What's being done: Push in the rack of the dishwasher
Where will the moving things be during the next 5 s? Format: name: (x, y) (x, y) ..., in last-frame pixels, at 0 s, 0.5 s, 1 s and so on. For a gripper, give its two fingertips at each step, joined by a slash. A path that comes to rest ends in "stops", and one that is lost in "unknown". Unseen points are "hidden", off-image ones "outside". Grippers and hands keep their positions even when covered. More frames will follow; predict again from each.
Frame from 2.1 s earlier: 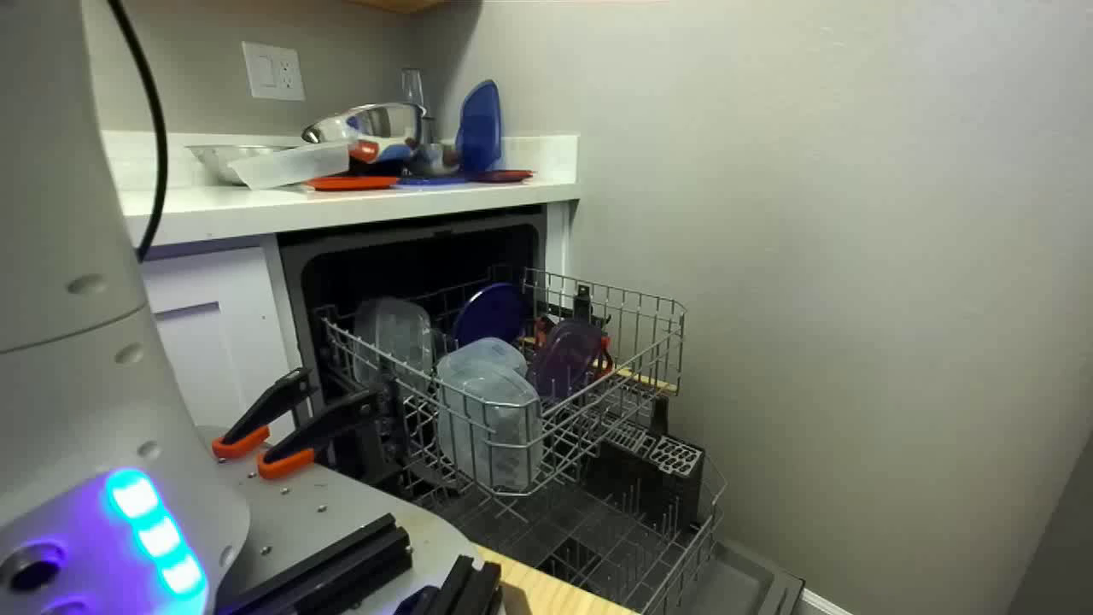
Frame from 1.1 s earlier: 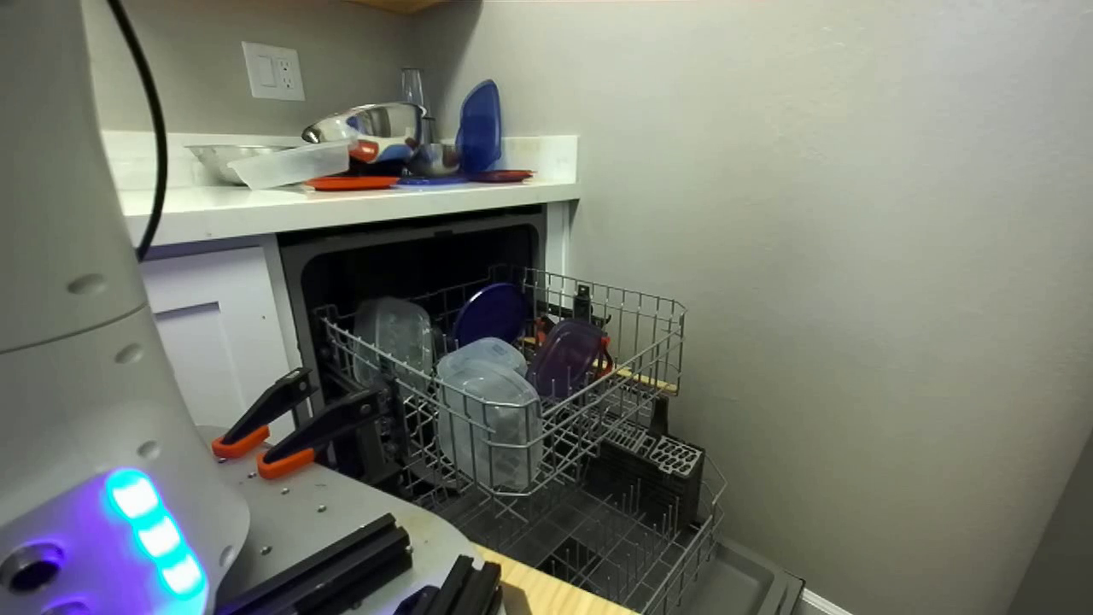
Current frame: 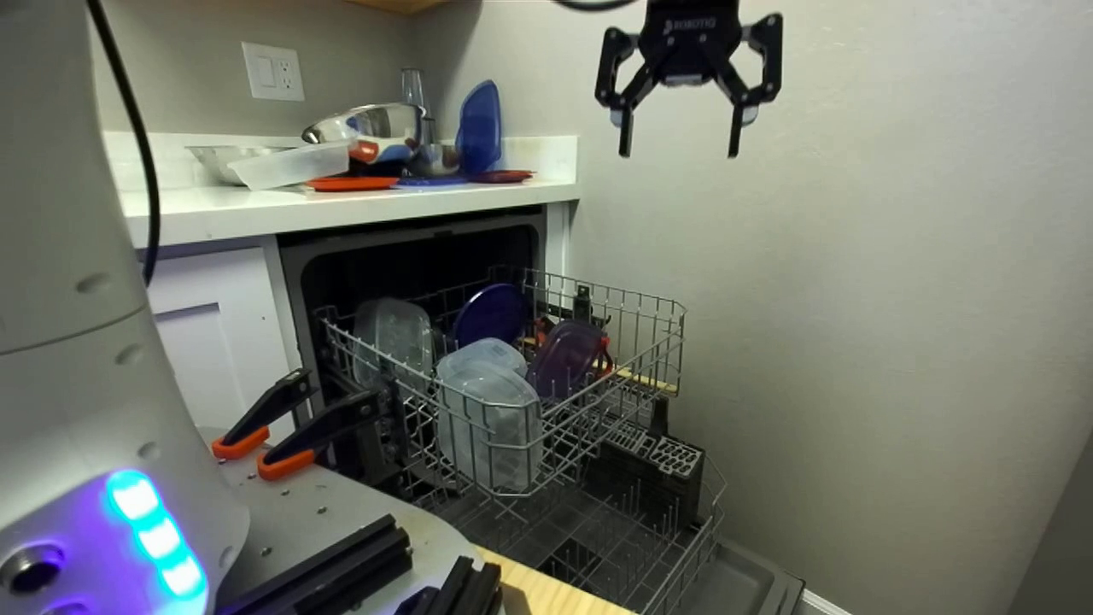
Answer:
gripper: (728, 157)/(630, 158) (705, 236)/(620, 224) (687, 267)/(610, 254) (685, 270)/(609, 256) (673, 288)/(601, 272) (675, 338)/(609, 318) (671, 379)/(611, 359) (686, 384)/(626, 372) (711, 372)/(650, 365) (739, 381)/(680, 371) (720, 398)/(668, 382)

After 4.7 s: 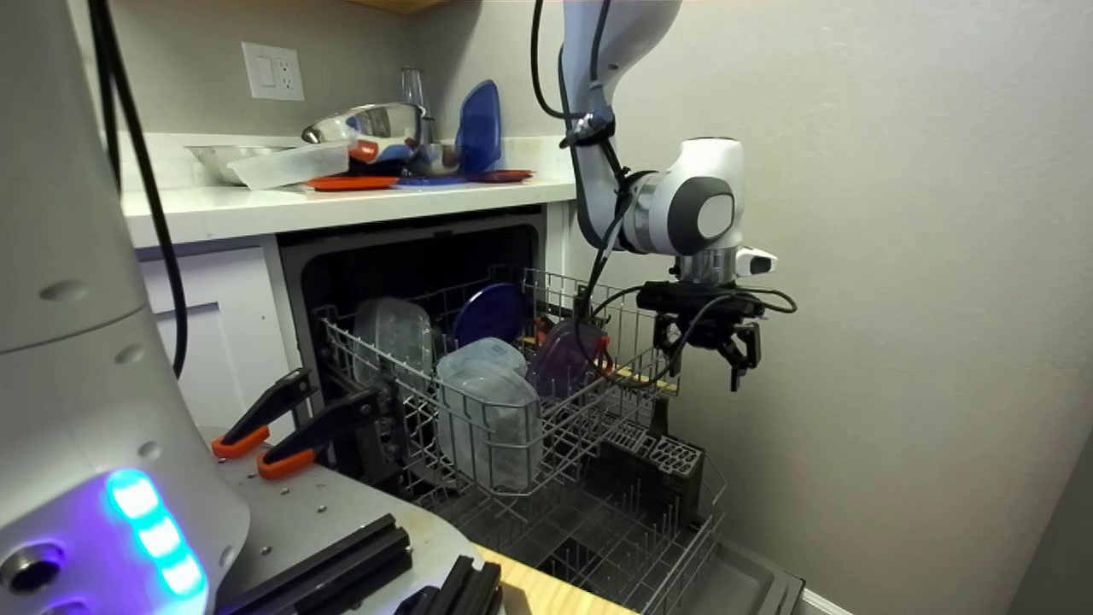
grey wire dishwasher rack with dishes: (504, 372) (503, 372) (495, 369) (477, 362) (461, 354) (444, 347) (429, 339) (422, 335) stops
gripper: (731, 389)/(676, 376) (716, 405)/(665, 388) (705, 414)/(656, 396) (650, 432)/(604, 414) (587, 428)/(545, 411) (564, 417)/(523, 399) (523, 397)/(485, 381) (520, 387)/(482, 374) (591, 377)/(550, 366) (609, 357)/(564, 347) (614, 335)/(568, 323)

